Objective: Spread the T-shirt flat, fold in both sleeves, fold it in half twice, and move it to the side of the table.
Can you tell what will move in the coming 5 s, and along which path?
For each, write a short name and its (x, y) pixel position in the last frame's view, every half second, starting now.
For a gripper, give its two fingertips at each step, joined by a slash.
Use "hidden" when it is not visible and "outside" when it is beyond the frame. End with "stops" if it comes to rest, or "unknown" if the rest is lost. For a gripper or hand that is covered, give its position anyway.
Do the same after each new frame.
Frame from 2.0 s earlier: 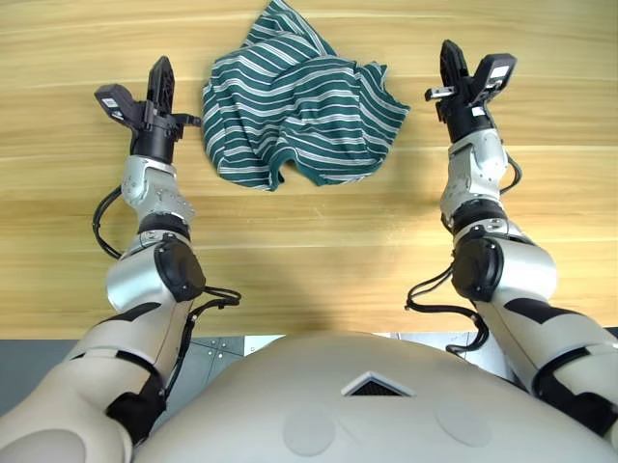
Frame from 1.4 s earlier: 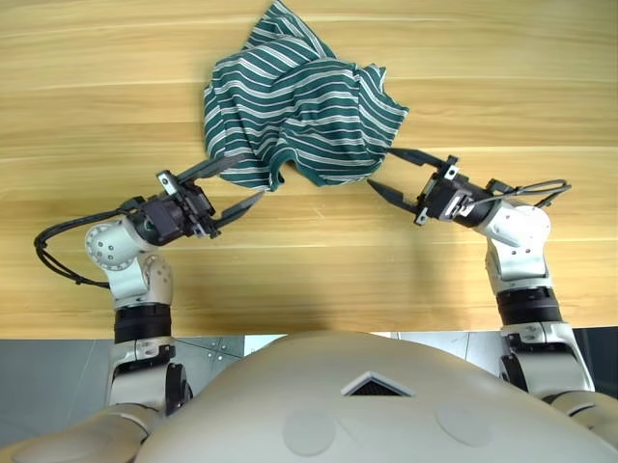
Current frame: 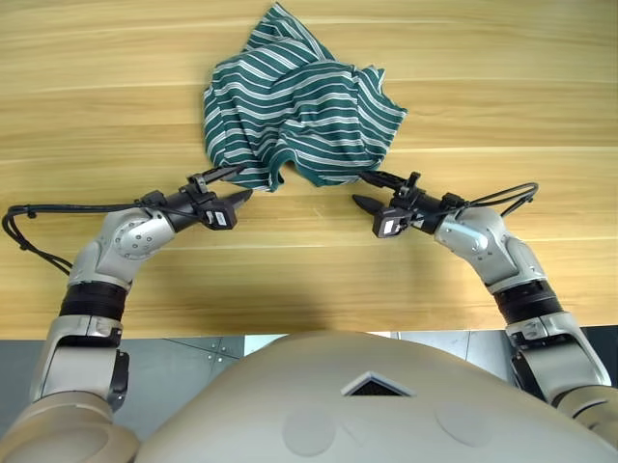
green striped T-shirt: (299, 113) (299, 113) (299, 113) (299, 113) (306, 113) (323, 112) (336, 215) (347, 201) hidden (541, 79) (494, 157)
left gripper: (245, 166)/(253, 190) (234, 167)/(239, 191) (231, 159)/(233, 185) (235, 159)/(236, 179) (234, 165)/(234, 171) (229, 147)/(231, 159) (169, 196)/(166, 209) (204, 145)/(203, 155) outside (173, 149)/(176, 151) (225, 182)/(229, 190)
right gripper: (358, 174)/(351, 196) (363, 161)/(355, 182) (362, 160)/(355, 182) (364, 160)/(359, 178) (396, 146)/(394, 153) (460, 110)/(457, 119) (560, 200)/(559, 212) (493, 127)/(492, 135) outside (570, 89)/(568, 95) (543, 160)/(541, 167)

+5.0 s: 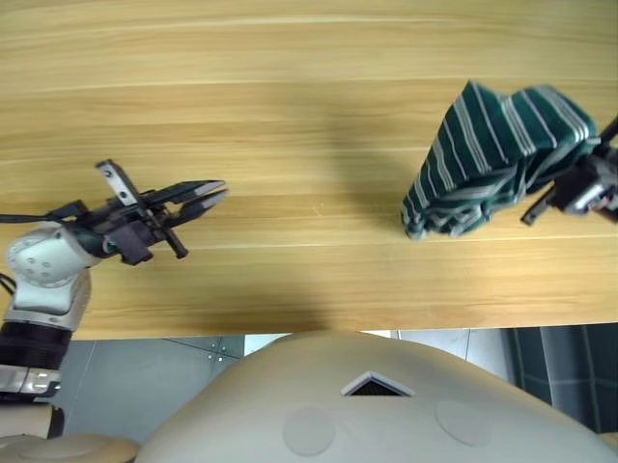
green striped T-shirt: (494, 157) (381, 118) (381, 106) (379, 72) (379, 64) stops
left gripper: (225, 182)/(229, 190) (238, 110)/(266, 155) (253, 95)/(292, 168) (280, 98)/(316, 177) (319, 119)/(347, 182) (337, 130)/(355, 170) (340, 132)/(347, 146) (350, 155)/(357, 167) (337, 150)/(351, 172) (328, 145)/(345, 166) (323, 139)/(338, 151)
right gripper: (543, 160)/(541, 167) (378, 173)/(377, 178) (398, 110)/(398, 117) outside outside outside outside outside outside outside outside

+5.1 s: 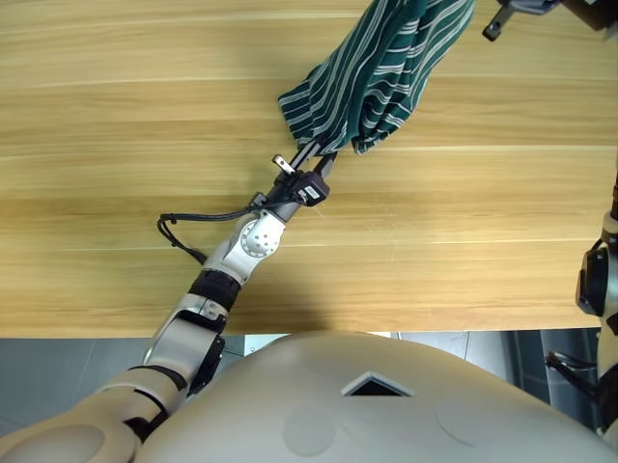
green striped T-shirt: (379, 64) (387, 68) (372, 107) (341, 168) (325, 186) (332, 137) (336, 128) (334, 157) (334, 157) (331, 167) (325, 191)
left gripper: (322, 138)/(337, 149) (268, 83)/(279, 89) (240, 95)/(246, 100) (228, 150)/(231, 156) (221, 182)/(221, 189) (220, 181)/(222, 187) (222, 204)/(223, 212) (222, 217)/(223, 238) (233, 192)/(235, 217) (254, 224)/(252, 231) (243, 266)/(241, 272)
right gripper: outside outside outside outside (442, 149)/(442, 155) (462, 112)/(459, 119) (455, 153)/(452, 161) (438, 220)/(432, 238) (442, 194)/(433, 215) (422, 229)/(421, 235) (421, 262)/(421, 267)

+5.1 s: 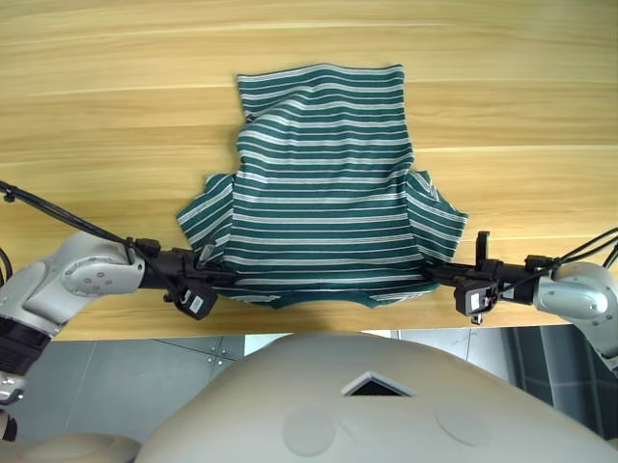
green striped T-shirt: (323, 196) (323, 201) (321, 199) (318, 198) (314, 198) stops
left gripper: (240, 275)/(238, 280) (236, 242)/(234, 246) (216, 219)/(214, 224) (200, 216)/(198, 225) (183, 214)/(181, 229) (170, 214)/(167, 234) (172, 214)/(169, 238) (171, 208)/(167, 227) (167, 200)/(165, 231) (165, 195)/(164, 236) (178, 208)/(175, 241)
right gripper: (421, 268)/(421, 274) (419, 268)/(419, 273) (429, 241)/(429, 246) (433, 229)/(433, 234) (434, 222)/(434, 227) (435, 217)/(435, 221) (432, 220)/(432, 224) (431, 225)/(431, 229) stops

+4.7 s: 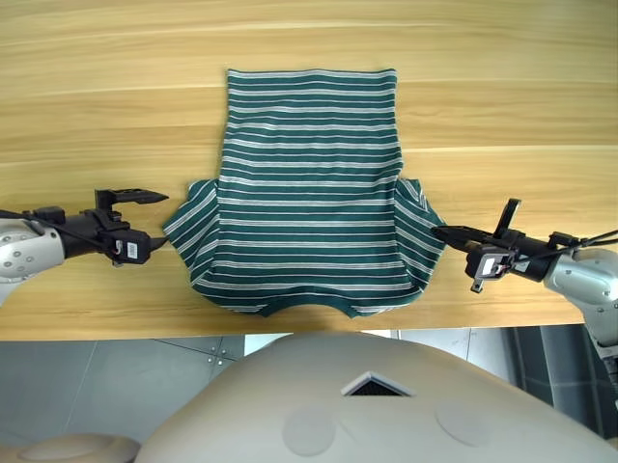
green striped T-shirt: (311, 198) (311, 198) (312, 198) (313, 198) (314, 197) (320, 196) stops
left gripper: (169, 197)/(168, 238) (184, 215)/(180, 242) (186, 233)/(185, 238) (192, 240)/(190, 245) (188, 229)/(186, 235) (223, 218)/(221, 224) (249, 227)/(247, 233) (263, 220)/(262, 232) (271, 208)/(266, 240) (274, 198)/(268, 245) (275, 194)/(269, 246)
right gripper: (431, 229)/(431, 232) (430, 230)/(430, 233) (429, 233)/(429, 237) (430, 234)/(430, 238) (430, 239)/(430, 243) (427, 241)/(427, 245) (424, 242)/(424, 246) (425, 241)/(424, 248) (465, 218)/(459, 236) (469, 210)/(463, 233) (455, 221)/(452, 236)

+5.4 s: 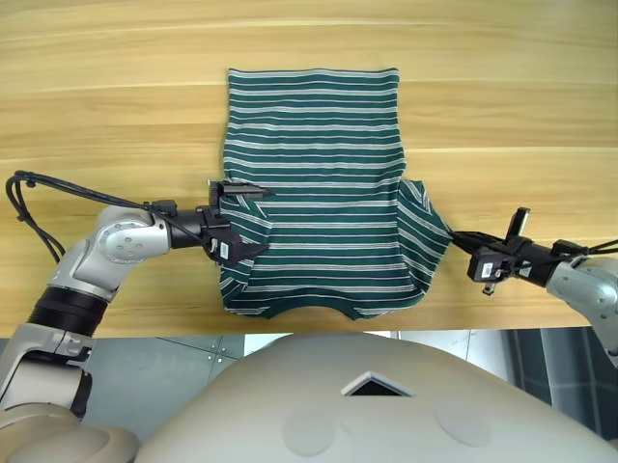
green striped T-shirt: (323, 197) (319, 195) (316, 193) stops
left gripper: (275, 194)/(269, 246) (277, 193)/(271, 245) (279, 193)/(272, 245) (280, 194)/(274, 245) (282, 194)/(276, 245) (283, 193)/(277, 244) (282, 186)/(280, 240) (280, 178)/(283, 236) (279, 171)/(286, 232) (246, 214)/(249, 273) (220, 248)/(219, 306)
right gripper: (449, 231)/(449, 237) (416, 223)/(416, 228) (385, 222)/(385, 228) (361, 233)/(362, 239) (350, 238)/(352, 246) (347, 235)/(348, 249) (372, 225)/(367, 254) (398, 215)/(387, 259) (423, 205)/(407, 264) (413, 236)/(408, 292) (405, 260)/(408, 313)

